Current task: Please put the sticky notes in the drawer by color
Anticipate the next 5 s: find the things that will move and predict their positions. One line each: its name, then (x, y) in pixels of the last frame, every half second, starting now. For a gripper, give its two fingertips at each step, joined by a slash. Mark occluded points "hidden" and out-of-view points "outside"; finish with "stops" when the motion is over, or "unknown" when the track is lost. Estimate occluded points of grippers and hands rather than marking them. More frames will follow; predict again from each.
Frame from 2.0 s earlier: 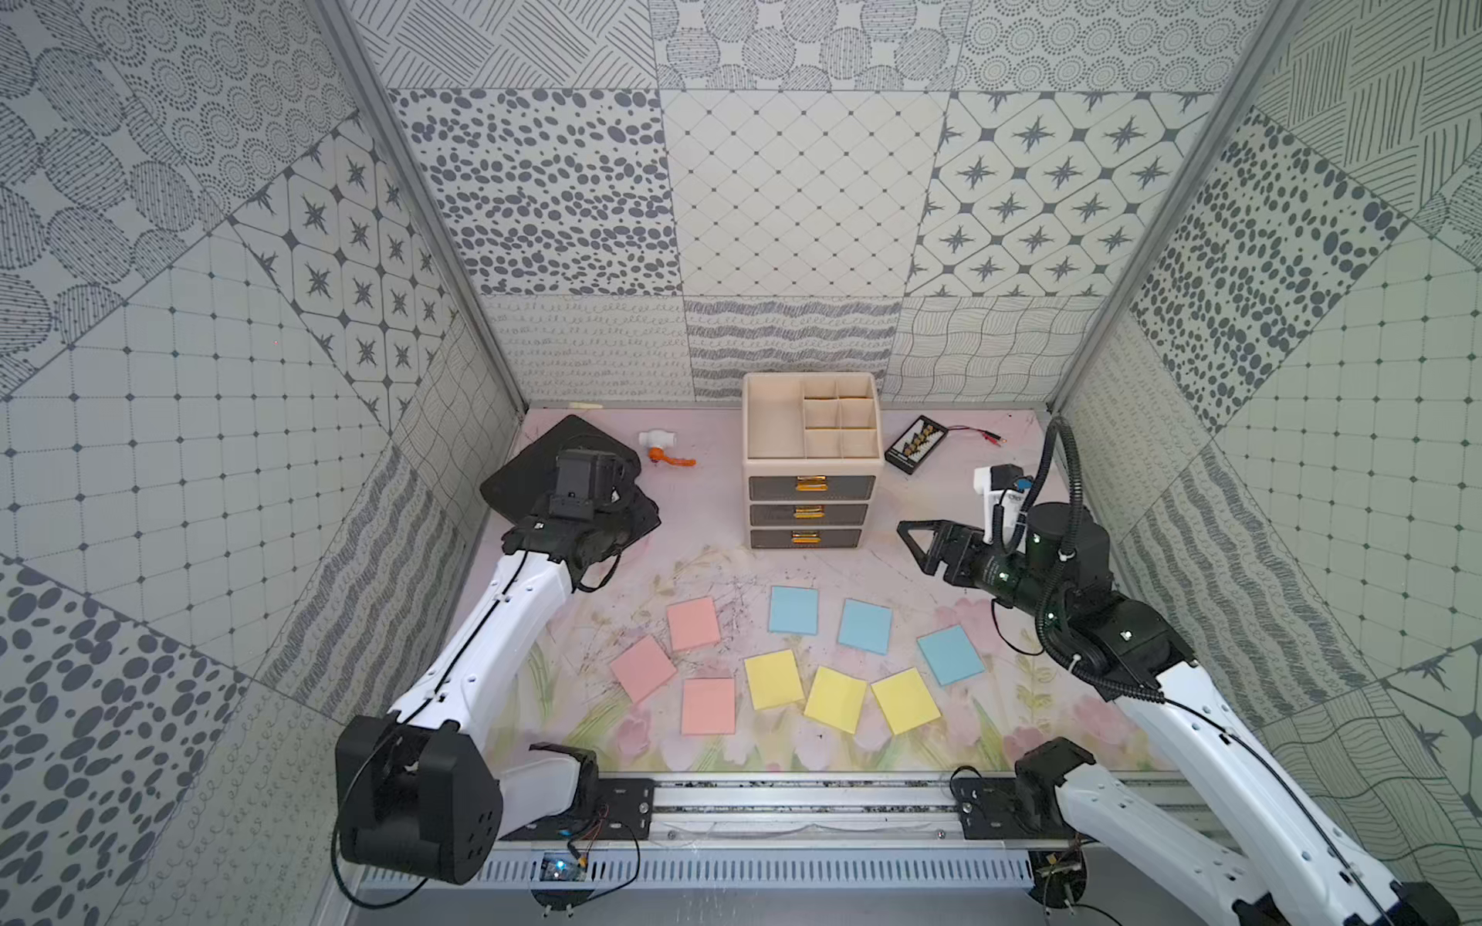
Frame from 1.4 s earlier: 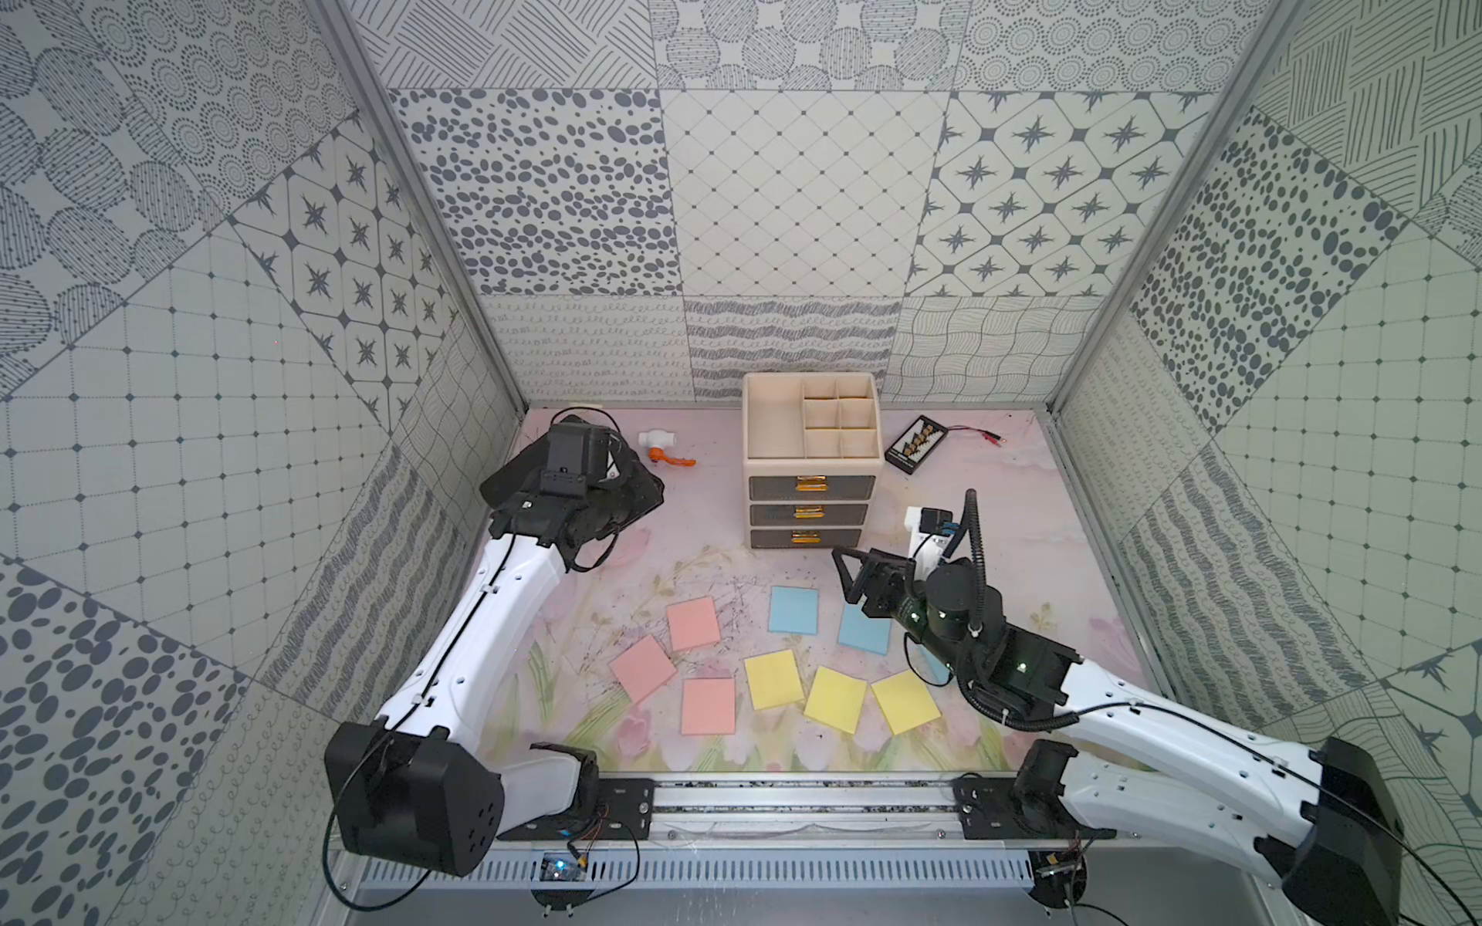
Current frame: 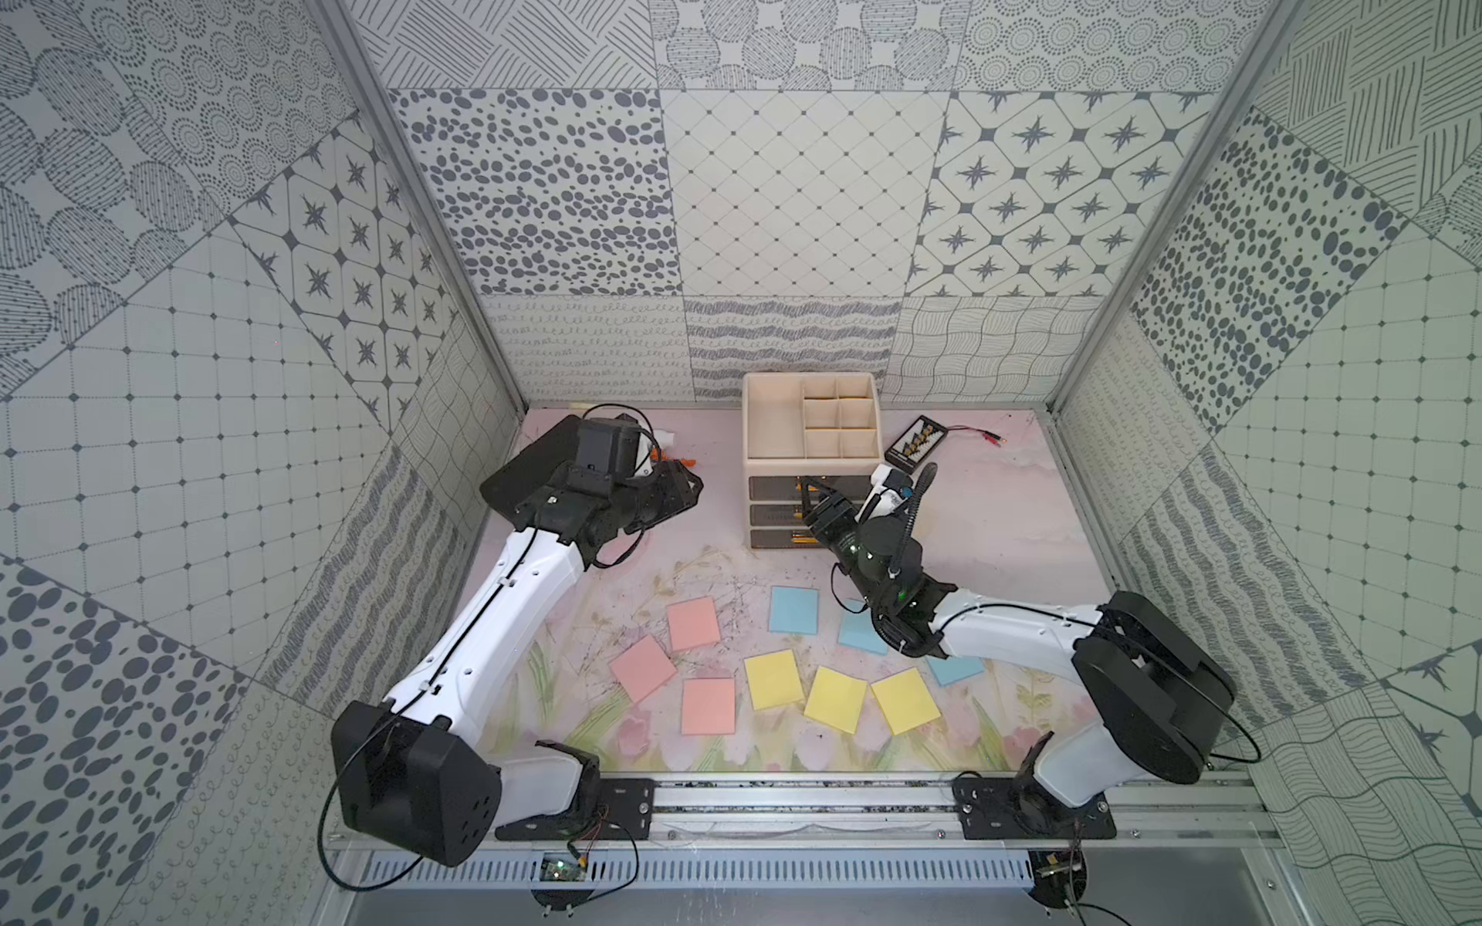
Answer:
robot's left gripper: (674, 496)/(700, 483) (678, 492)/(703, 479) (697, 475)/(722, 467) (708, 447)/(746, 441) (736, 434)/(763, 433) (741, 433)/(762, 433) (742, 435)/(767, 435) (746, 437)/(771, 438) stops

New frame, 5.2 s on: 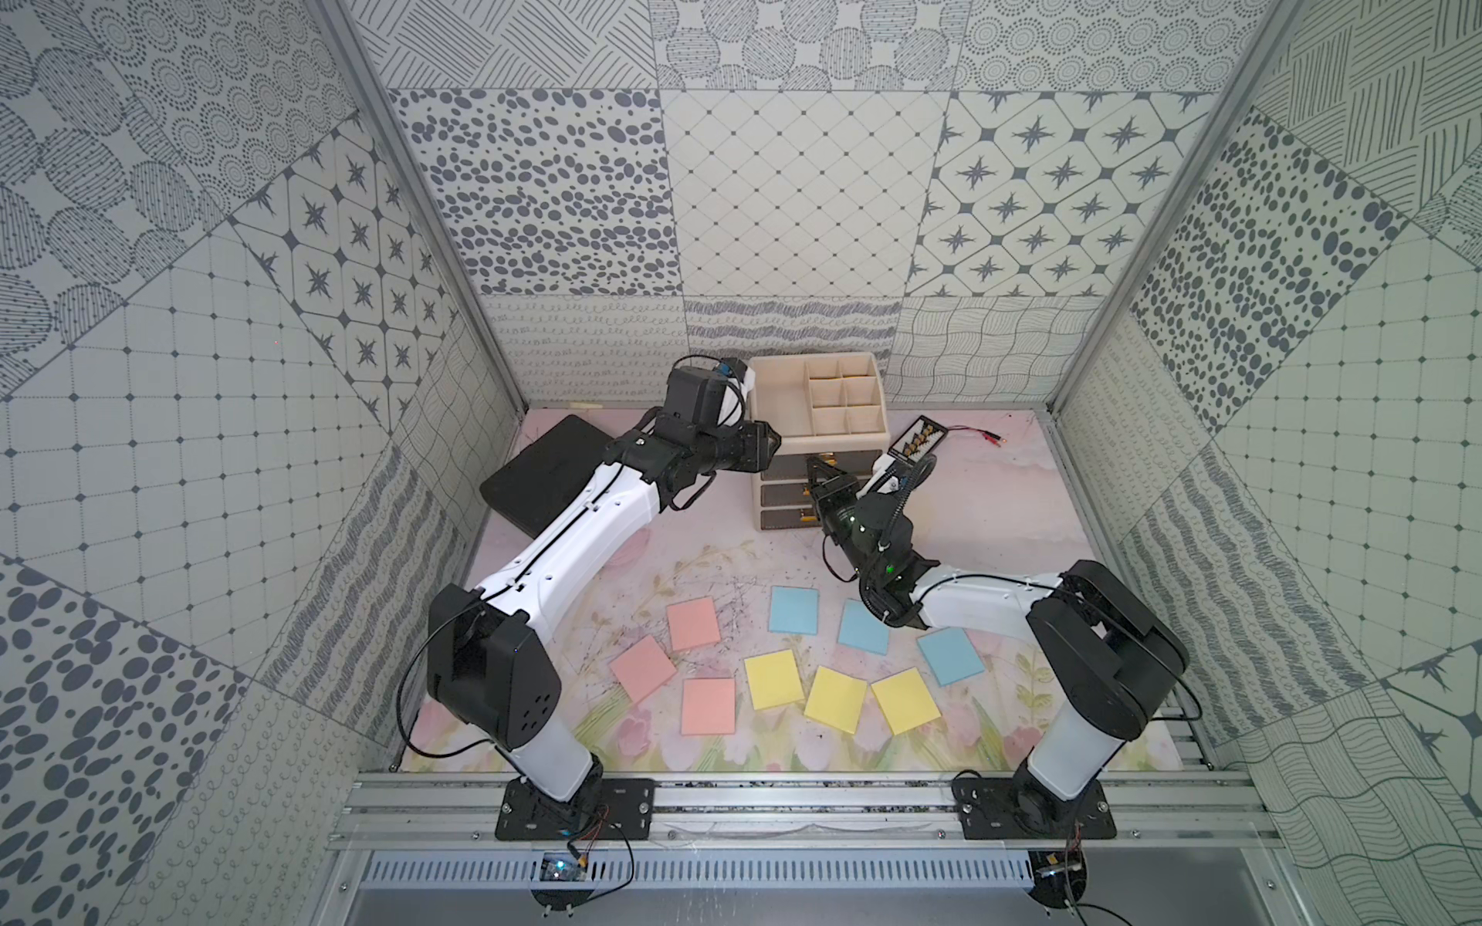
gray translucent drawer with orange handle: (824, 463) (824, 463) (823, 466) (820, 470) (821, 472) (824, 472) (824, 475) (823, 479) (820, 484) (818, 491) (819, 499)
robot's right gripper: (812, 458)/(814, 465) (812, 459)/(813, 464) (810, 461)/(811, 467) (804, 466)/(806, 472) (803, 469)/(805, 475) (806, 469)/(807, 475) (807, 472)/(809, 478) (805, 476)/(807, 482) (800, 483)/(802, 489) (800, 503)/(802, 509) (802, 516)/(805, 523)

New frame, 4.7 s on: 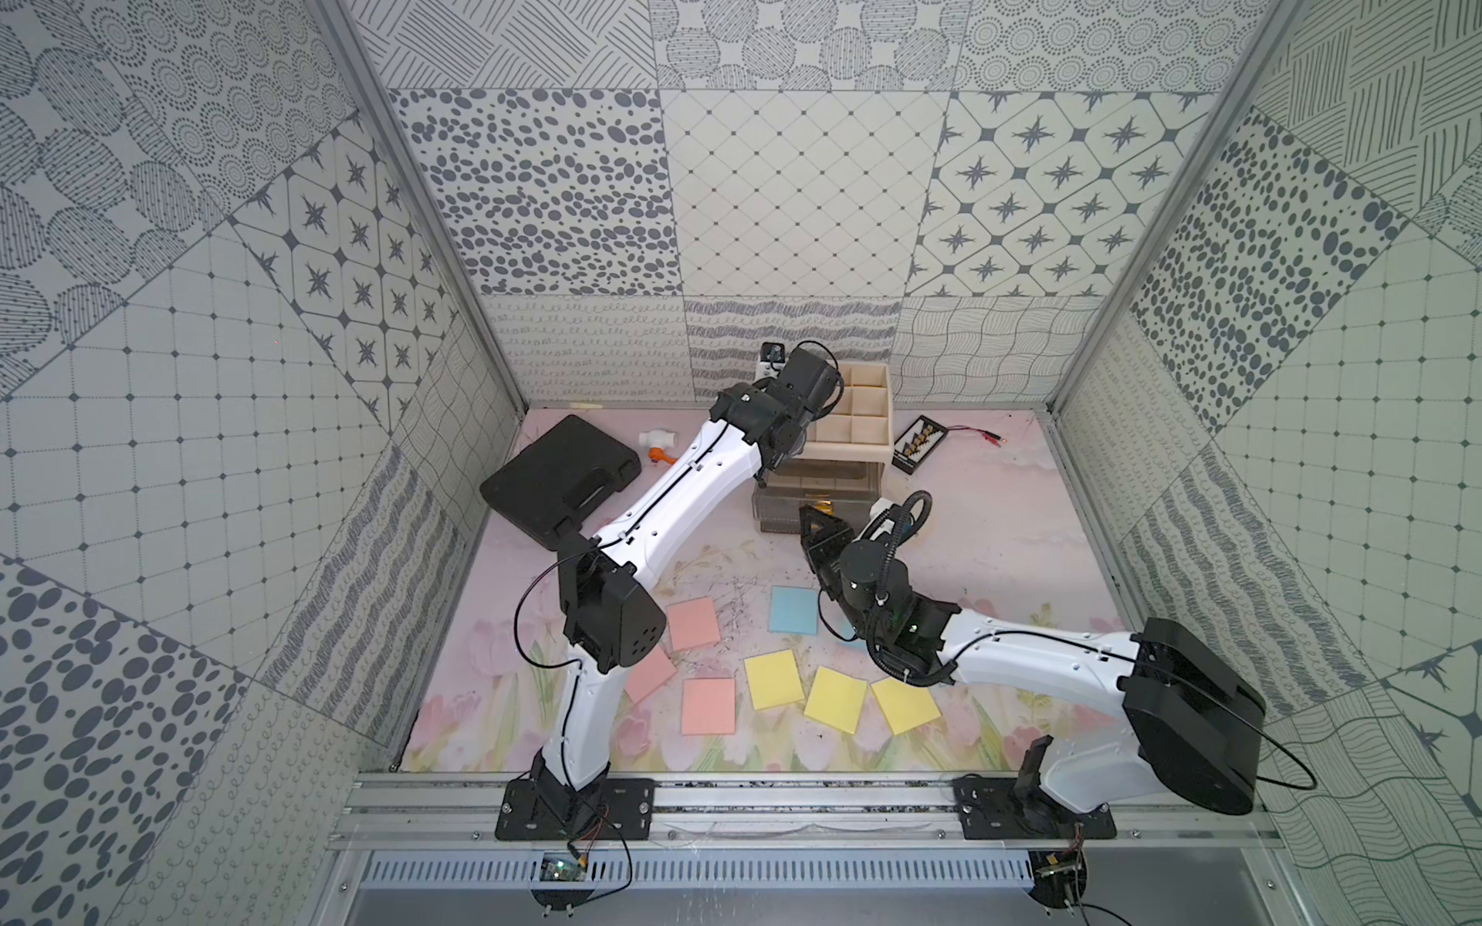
robot's left gripper: (756, 425)/(762, 425) (759, 424)/(765, 424) (761, 425)/(767, 426) (766, 423)/(772, 423) (756, 420)/(793, 422) (730, 404)/(782, 402) (695, 461)/(748, 457) (690, 497)/(742, 492) (687, 505)/(739, 499) (682, 509)/(734, 502) (675, 507)/(727, 499)
robot's right gripper: (801, 510)/(803, 516) (805, 520)/(808, 527) (806, 525)/(808, 532) (807, 512)/(817, 537) (916, 502)/(937, 528) (932, 608)/(1002, 633) (940, 672)/(1011, 688) (924, 666)/(990, 678) (902, 673)/(966, 682) (879, 704)/(940, 701) (872, 703)/(933, 698)

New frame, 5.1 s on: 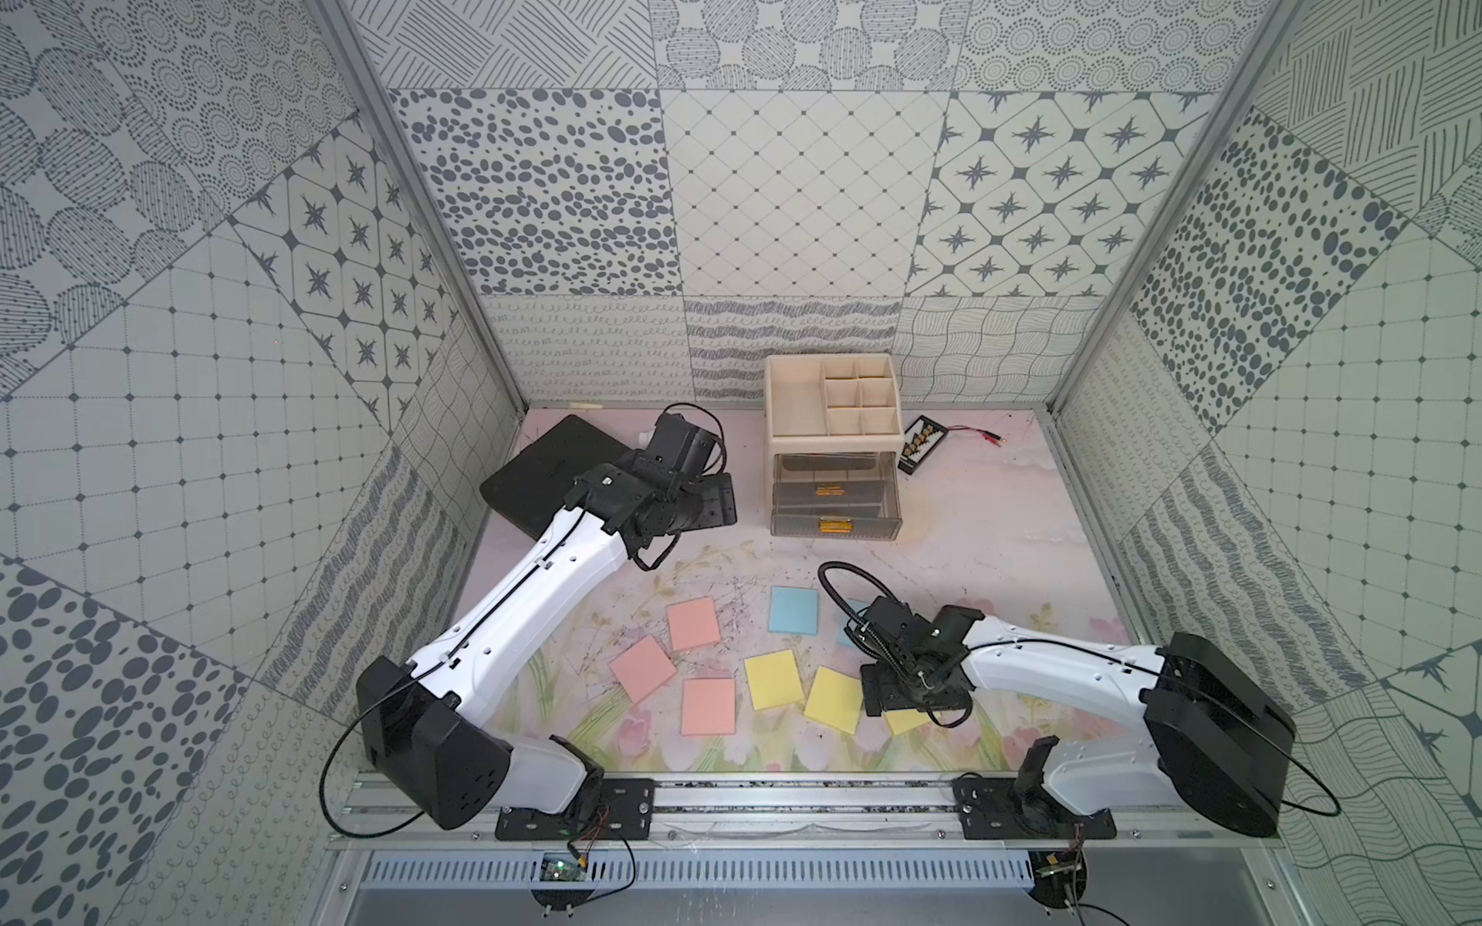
yellow sticky note pad: (905, 699) (905, 699) (917, 704) (894, 621) (869, 513) (845, 481) (843, 480) (838, 490) stops
robot's left gripper: (675, 507)/(726, 499) (671, 507)/(723, 499) (668, 507)/(720, 499) (669, 508)/(721, 500) (669, 506)/(720, 497) (662, 499)/(713, 490) (659, 500)/(710, 490) (657, 501)/(708, 491) (657, 501)/(712, 491) (645, 523)/(704, 512) (636, 531)/(695, 522)
robot's right gripper: (872, 703)/(933, 698) (875, 703)/(930, 700) (888, 704)/(940, 703) (862, 612)/(916, 613) (841, 492)/(892, 496) (818, 474)/(866, 475) (814, 474)/(865, 474) (816, 459)/(874, 458) (854, 525)/(919, 527) (829, 665)/(896, 677) (801, 688)/(863, 708)

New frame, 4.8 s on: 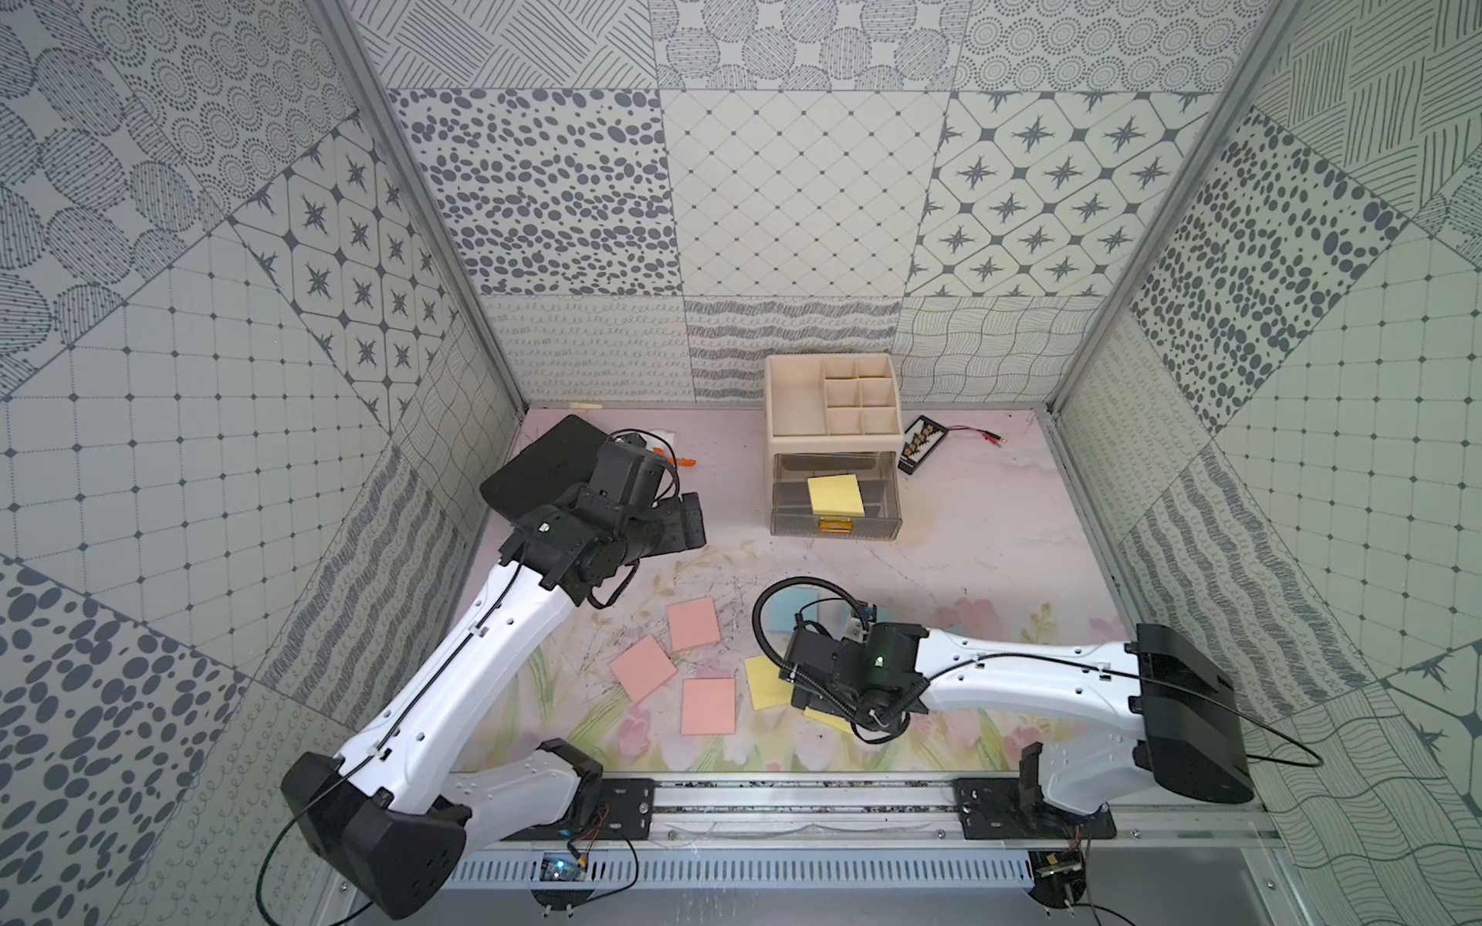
yellow sticky note pad: (834, 699) (834, 699) (834, 699) (834, 699) (834, 699) (835, 696) (838, 652) (841, 581) (845, 510) (848, 471) (846, 471)
robot's right gripper: (806, 687)/(870, 705) (802, 681)/(863, 705) (806, 680)/(865, 704) (807, 683)/(866, 707) (809, 685)/(864, 708) (816, 689)/(863, 707) (819, 689)/(867, 706) (797, 622)/(851, 636) (815, 490)/(871, 500) (826, 449)/(877, 455) (823, 463)/(874, 469)

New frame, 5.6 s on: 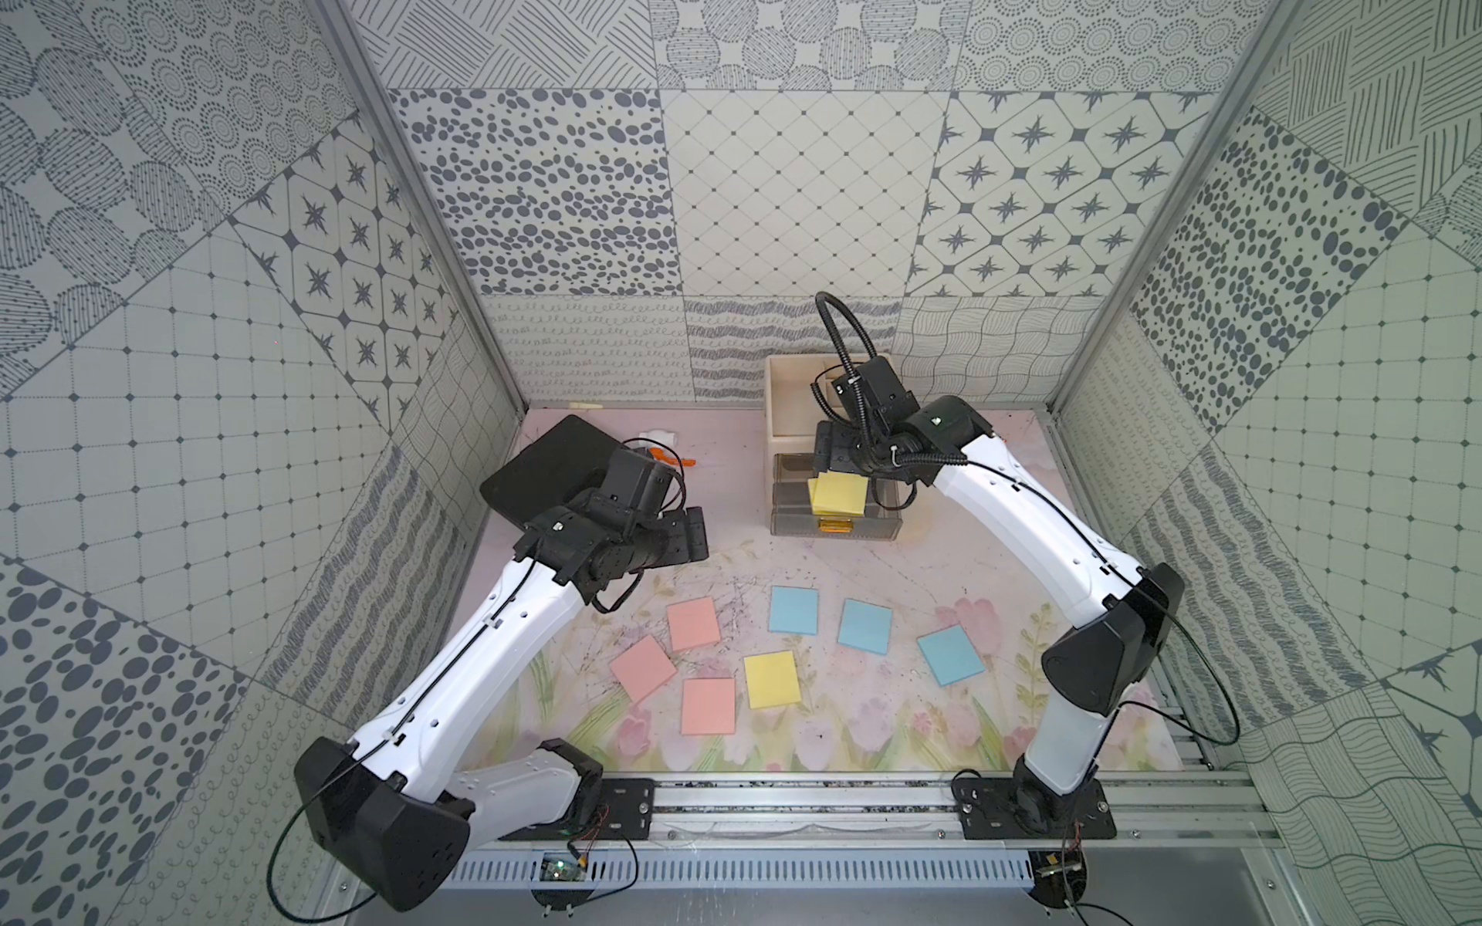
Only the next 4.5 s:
robot's left gripper: (642, 542)/(701, 532) (646, 543)/(705, 530) (615, 542)/(673, 519) (593, 552)/(651, 524) stops
robot's right gripper: (822, 448)/(879, 455) (826, 467)/(892, 465) (818, 625)/(883, 614) (763, 690)/(828, 676) (744, 681)/(805, 669) (740, 682)/(799, 671) (740, 683)/(799, 674) (754, 681)/(804, 672) (758, 683)/(807, 672) (759, 657)/(812, 647)

